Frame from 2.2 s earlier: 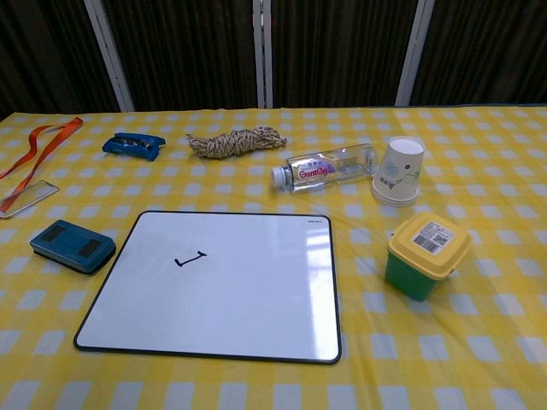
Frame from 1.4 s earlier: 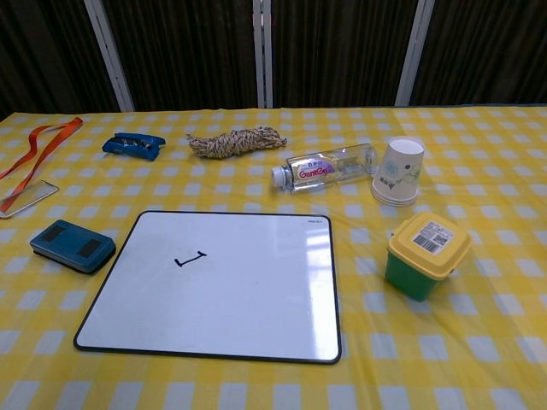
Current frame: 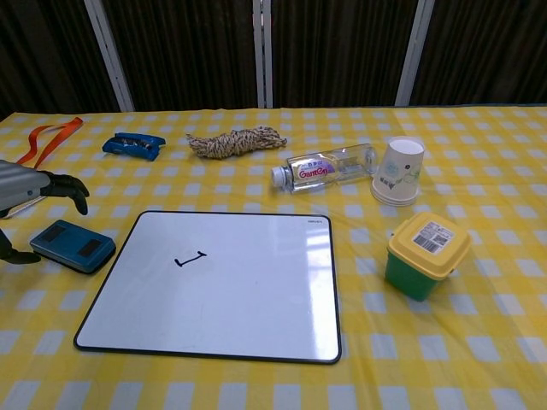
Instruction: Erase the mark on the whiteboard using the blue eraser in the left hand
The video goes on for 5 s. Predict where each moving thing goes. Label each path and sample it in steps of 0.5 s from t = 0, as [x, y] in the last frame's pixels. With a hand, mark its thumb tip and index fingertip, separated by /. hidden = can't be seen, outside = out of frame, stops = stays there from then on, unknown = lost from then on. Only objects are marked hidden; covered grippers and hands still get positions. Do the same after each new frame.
blue whiteboard eraser: [73, 246] [73, 246] [79, 236] [117, 216] [189, 226] [221, 241] [225, 249] [170, 241] [191, 261] [216, 272] [182, 236]
left hand: [39, 259]/[85, 213] [67, 267]/[105, 230] [80, 255]/[108, 223] [121, 236]/[142, 199] [194, 246]/[213, 207] [226, 262]/[246, 224] [230, 270]/[251, 232] [175, 262]/[196, 225] [196, 282]/[220, 244] [222, 295]/[246, 255] [189, 257]/[208, 220]

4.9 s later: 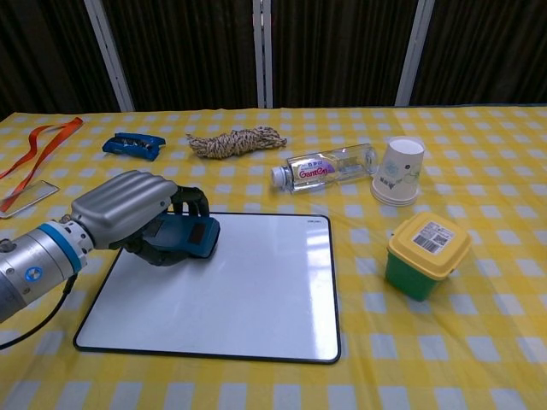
blue whiteboard eraser: [179, 235] [205, 244] [237, 251] [226, 243] [206, 237] [204, 236] [219, 226] [217, 217] [220, 233] [212, 242] [153, 212]
left hand: [185, 255]/[204, 219] [212, 265]/[231, 227] [243, 272]/[264, 232] [233, 264]/[252, 225] [213, 257]/[231, 220] [212, 256]/[229, 218] [227, 246]/[244, 207] [224, 239]/[241, 198] [228, 254]/[245, 214] [220, 262]/[238, 224] [161, 231]/[176, 192]

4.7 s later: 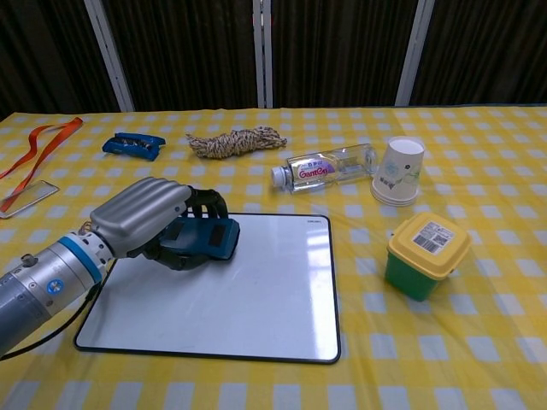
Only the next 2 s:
blue whiteboard eraser: [198, 238] [123, 195] [59, 197] [38, 246] [51, 256]
left hand: [207, 258]/[224, 221] [130, 214]/[145, 173] [65, 215]/[80, 173] [43, 266]/[65, 225] [54, 278]/[79, 237]

